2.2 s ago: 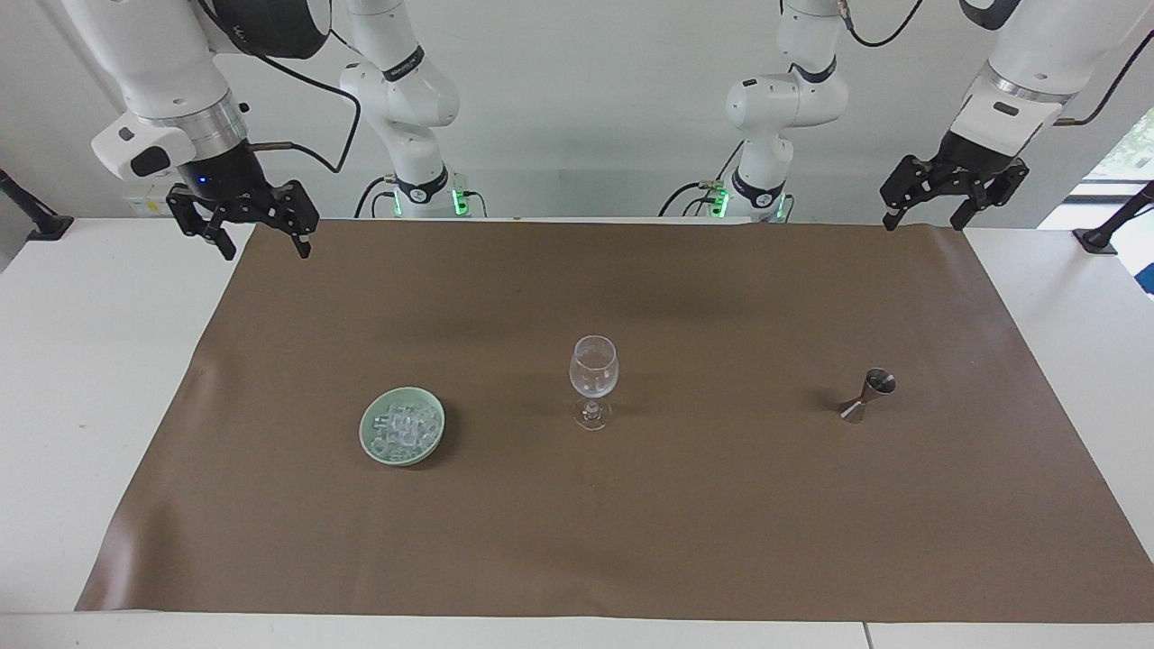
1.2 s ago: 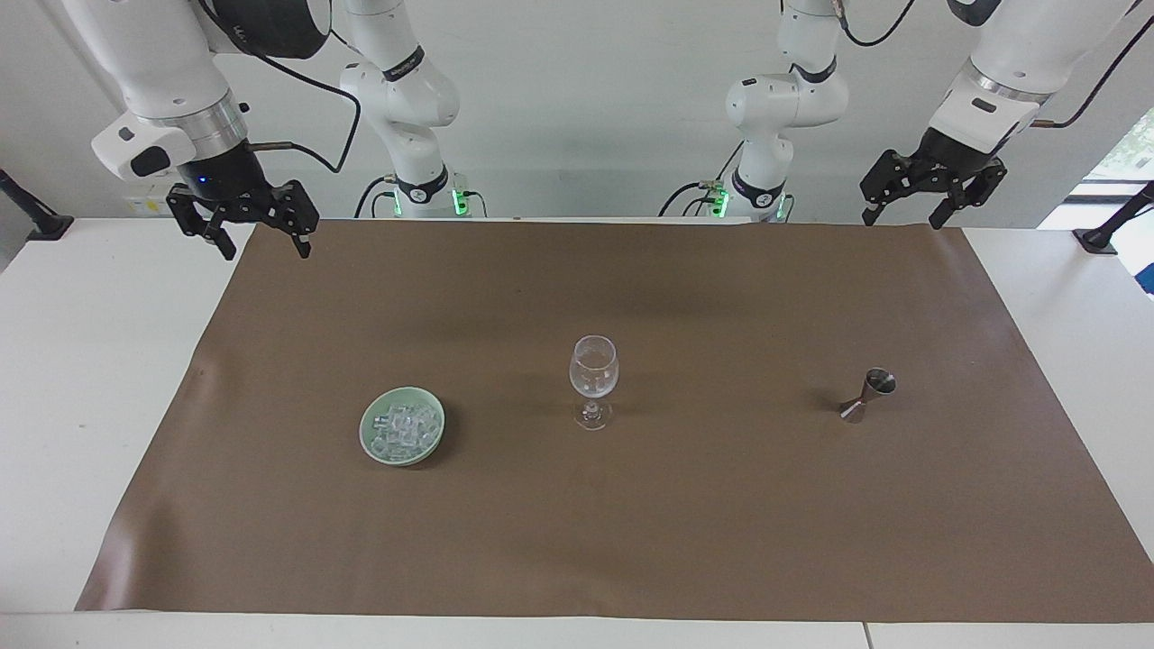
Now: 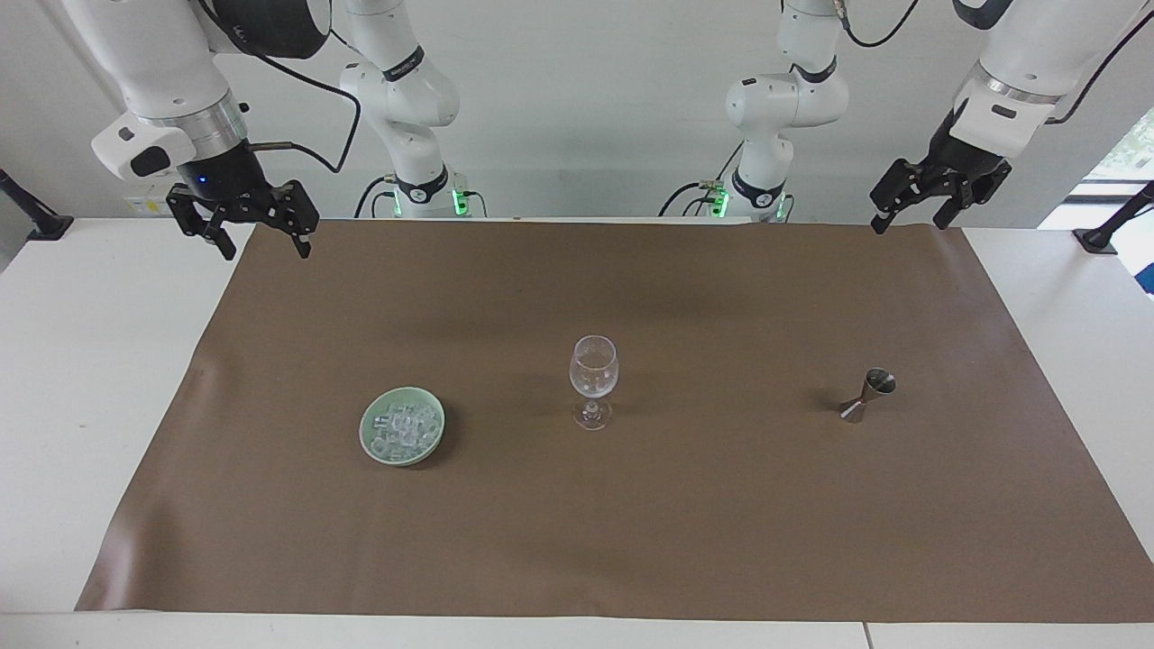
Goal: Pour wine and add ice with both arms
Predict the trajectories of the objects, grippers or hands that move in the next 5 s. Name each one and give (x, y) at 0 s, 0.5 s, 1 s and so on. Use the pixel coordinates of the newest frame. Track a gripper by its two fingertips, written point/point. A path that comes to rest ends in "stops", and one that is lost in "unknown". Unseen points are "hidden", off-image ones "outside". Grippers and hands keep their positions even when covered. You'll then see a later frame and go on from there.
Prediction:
robot's left gripper: (880, 228)/(937, 224) (886, 247)/(931, 231) (894, 265)/(910, 234) (897, 278)/(897, 239) (902, 279)/(891, 237) (919, 310)/(899, 265) (938, 347)/(912, 300) (941, 367)/(912, 320) (927, 387)/(898, 342) (911, 400)/(880, 358) (896, 409)/(862, 368)

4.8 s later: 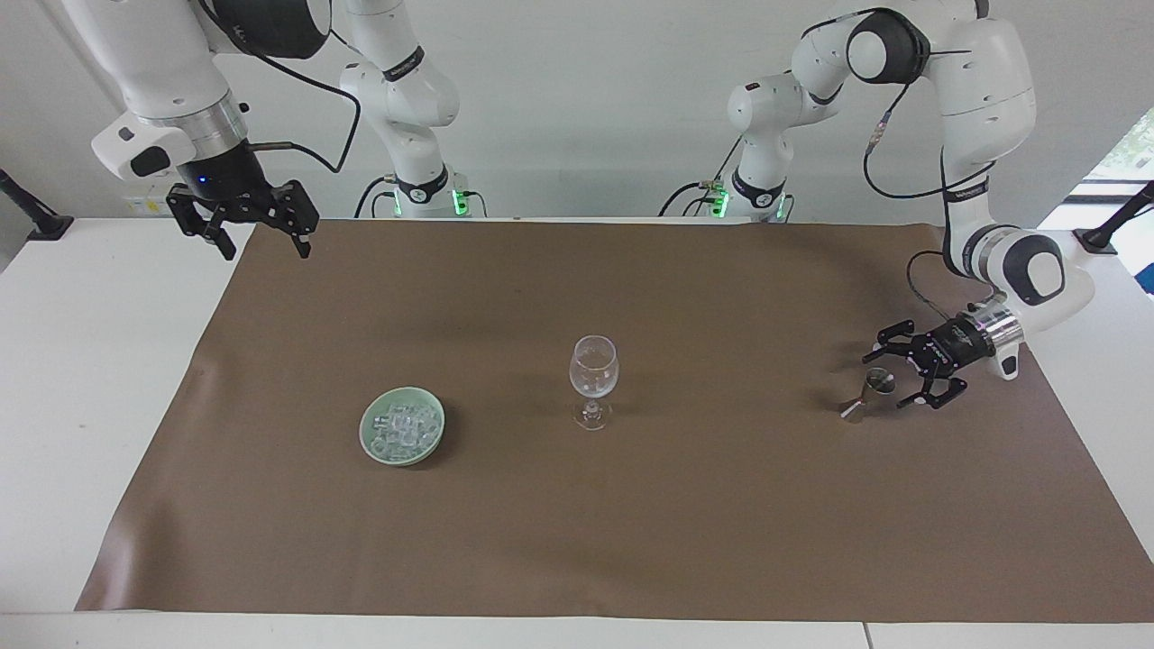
robot's left gripper: (900, 405)/(867, 364) (887, 414)/(853, 373) (875, 417)/(842, 376) (873, 418)/(840, 376) (867, 416)/(839, 380) (865, 415)/(840, 384) (863, 413)/(842, 388) (860, 411)/(844, 390) stops

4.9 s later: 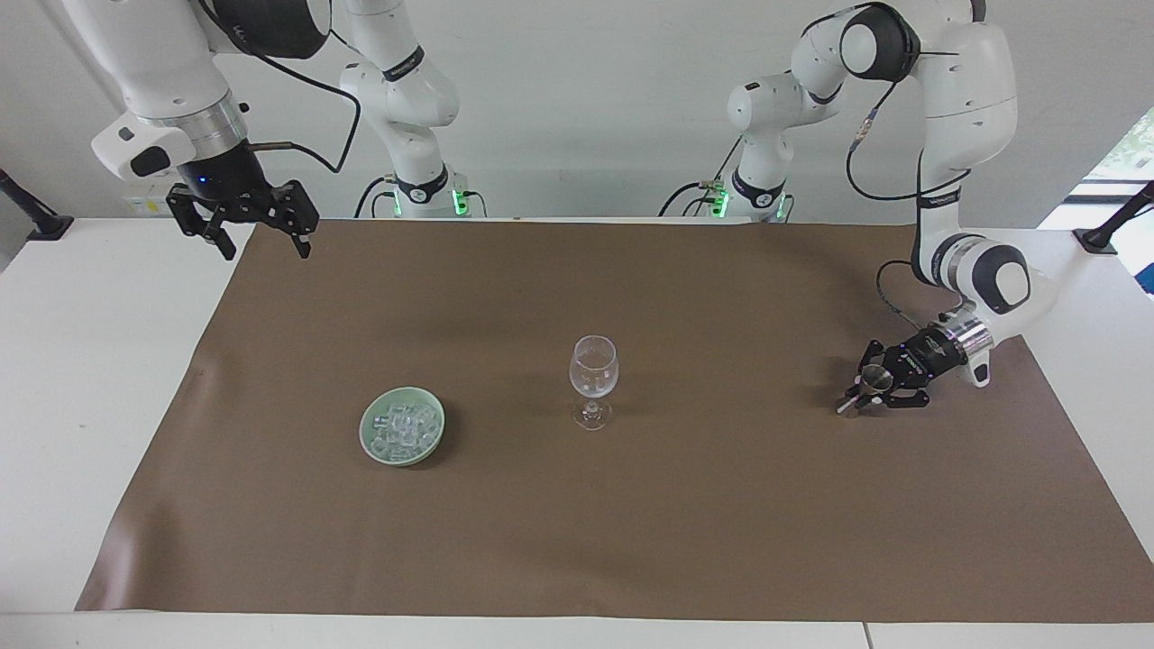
steel jigger: (864, 389) (865, 391) (867, 392) (858, 389) (833, 379) (793, 368) (739, 359) (701, 353) (673, 349) (657, 348) (642, 345)
robot's left gripper: (857, 407)/(849, 397) (857, 407)/(849, 397) (863, 409)/(854, 399) (852, 405)/(844, 395) (824, 397)/(816, 386) (795, 385)/(788, 373) (727, 379)/(720, 368) (696, 375)/(689, 364) (669, 369)/(662, 358) (655, 368)/(648, 357) (640, 366)/(632, 356)

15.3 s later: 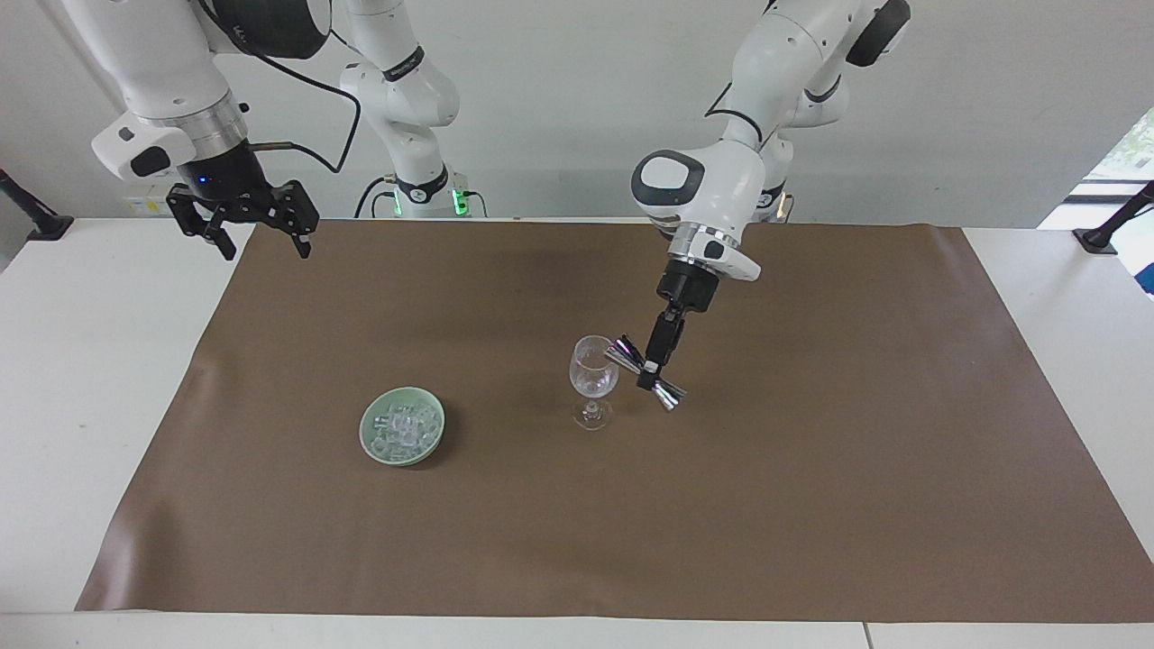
steel jigger: (646, 373) (644, 371) (644, 372) (645, 371) (644, 368) (645, 372) (656, 382) (673, 390) (686, 389) (701, 384) (714, 380)
robot's left gripper: (645, 389)/(646, 389) (644, 388)/(645, 388) (643, 388)/(645, 388) (646, 388)/(646, 387) (647, 385)/(645, 383) (644, 388)/(641, 386) (654, 400)/(650, 397) (674, 409)/(668, 405) (685, 409)/(678, 404) (701, 402)/(695, 396) (720, 397)/(713, 388)
robot's right gripper: (233, 255)/(303, 253) (233, 255)/(303, 253) (233, 255)/(303, 253) (233, 255)/(303, 253) (233, 255)/(303, 253) (241, 254)/(307, 258) (313, 328)/(371, 334) (353, 375)/(407, 378) (363, 392)/(417, 393) (371, 406)/(424, 407) (377, 414)/(419, 415)

